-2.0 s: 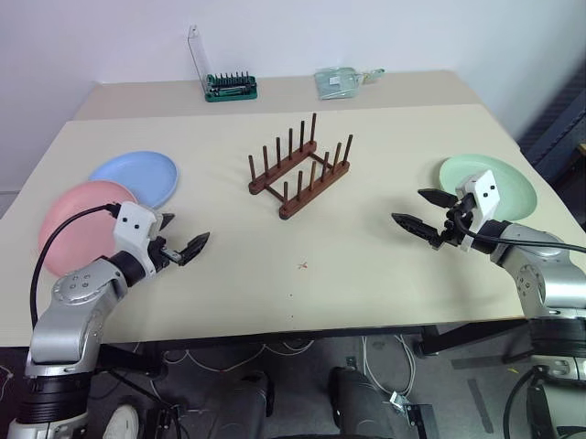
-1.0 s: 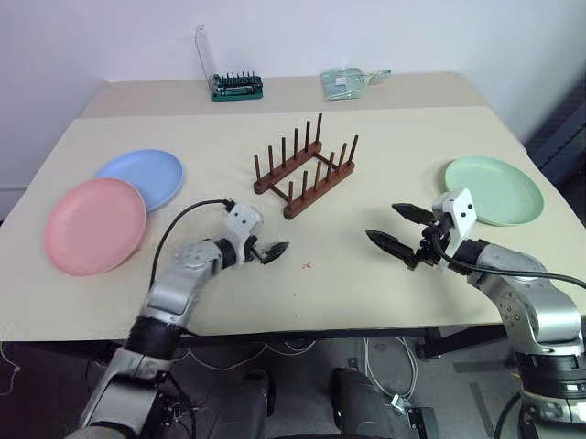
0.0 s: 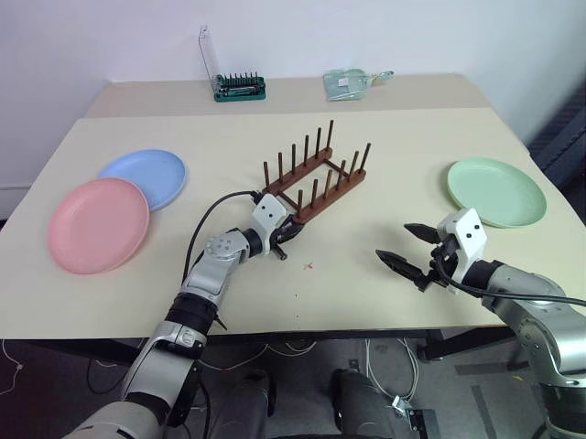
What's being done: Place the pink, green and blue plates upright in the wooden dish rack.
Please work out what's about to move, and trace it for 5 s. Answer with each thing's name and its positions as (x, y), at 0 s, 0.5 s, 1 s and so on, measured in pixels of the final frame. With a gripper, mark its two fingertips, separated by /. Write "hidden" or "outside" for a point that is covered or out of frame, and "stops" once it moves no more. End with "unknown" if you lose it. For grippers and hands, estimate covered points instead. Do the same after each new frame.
wooden dish rack: (317, 177) (341, 206) (341, 211) (344, 209) (338, 196) stops
pink plate: (98, 225) (98, 225) (92, 229) (97, 227) (94, 230) (90, 230) (91, 228) (89, 228) (105, 194) (234, 96) (311, 100)
green plate: (496, 192) (496, 192) (489, 188) (493, 191) (487, 190) stops
blue plate: (139, 181) (139, 181) (133, 183) (138, 183) (134, 186) (131, 185) (133, 183) (131, 184) (129, 182) (130, 181) (125, 183)
left gripper: (293, 216)/(305, 224) (300, 232)/(309, 253) (281, 243)/(288, 261) (316, 257)/(319, 264) (301, 231)/(306, 236) (181, 178)/(217, 188) (68, 232)/(84, 236) (48, 262)/(57, 262) (48, 218)/(58, 218) (170, 92)/(176, 90) (235, 79)/(249, 74)
right gripper: (375, 251)/(404, 225) (378, 267)/(405, 240) (382, 265)/(401, 246) (386, 246)/(390, 243) (378, 229)/(383, 226) (343, 240)/(361, 212) (322, 245)/(339, 212) (318, 248)/(334, 215) (330, 250)/(344, 213) (293, 194)/(301, 142) (299, 175)/(297, 135)

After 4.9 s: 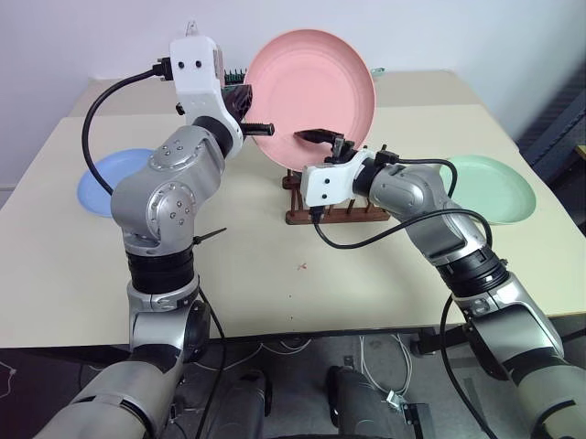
pink plate: (309, 101) (319, 98) (409, 94) (410, 107) (401, 134) (392, 156) (384, 156) (388, 156) (392, 157) (389, 156) (387, 155)
green plate: (487, 188) (487, 188) (483, 187) (483, 187) (484, 188) (486, 188) (481, 169) (485, 94) (489, 20) (338, 86) (349, 129)
left gripper: (245, 89)/(252, 86) (195, 38)/(235, 25) (260, 182)/(280, 198) (285, 206)/(301, 229) (287, 205)/(304, 227) (291, 206)/(307, 228) (298, 210)/(313, 231) stops
right gripper: (295, 181)/(294, 134) (314, 149)/(310, 139) (407, 102)/(411, 101) (413, 97)/(418, 95) (408, 113)/(413, 111) (426, 130)/(437, 125) (456, 196)/(477, 182) (466, 107)/(482, 99) (475, 18)/(486, 17) (339, 89)/(346, 88) (345, 113)/(352, 112)

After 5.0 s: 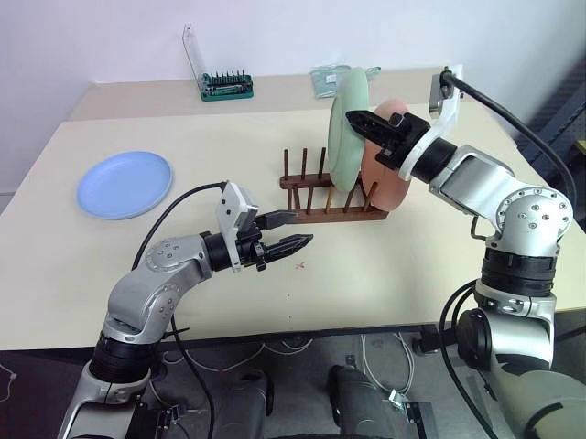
green plate: (349, 129) (348, 157) (351, 158) (351, 158) (346, 158) (346, 158) (345, 157) (343, 157) (337, 156) (337, 156) (355, 159)
blue plate: (125, 185) (125, 185) (130, 181) (130, 181) (183, 92) (260, 49) (301, 38) (324, 26) (290, 62) (295, 125) (293, 155)
left gripper: (298, 214)/(313, 236) (298, 212)/(314, 234) (154, 188)/(168, 189) (106, 194)/(117, 190) (138, 115)/(147, 111) (198, 63)/(205, 59) (233, 48)/(240, 45) (41, 2)/(62, 0) (231, 219)/(247, 230) (248, 224)/(262, 237) (254, 224)/(268, 239)
right gripper: (345, 113)/(352, 112) (347, 109)/(358, 106) (321, 126)/(346, 90) (307, 145)/(335, 96) (300, 147)/(326, 93) (298, 136)/(313, 80) (307, 116)/(303, 105) (310, 93)/(309, 86) (284, 69)/(290, 67) (288, 109)/(294, 107) (284, 109)/(290, 106)

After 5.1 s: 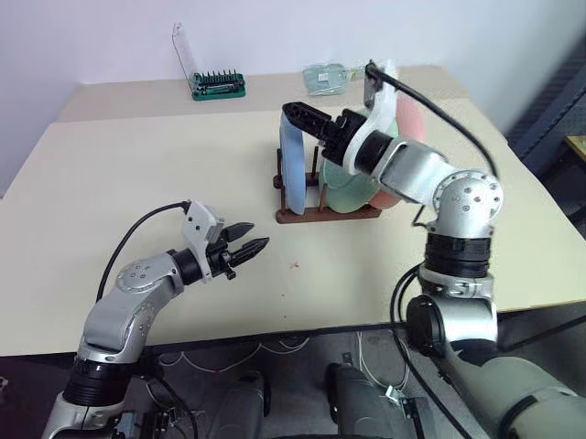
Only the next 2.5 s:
pink plate: (391, 153) (409, 158) stops
green plate: (359, 160) (366, 165) (365, 164) (358, 160) (352, 159) (345, 158)
left gripper: (255, 224)/(269, 239) (275, 230)/(288, 248) (286, 233)/(300, 251) (288, 233)/(302, 252) stops
right gripper: (282, 107)/(289, 103) (405, 167)/(409, 162) (388, 190)/(393, 185) (393, 181)/(398, 175) (416, 171)/(421, 165) (440, 160)/(444, 154)

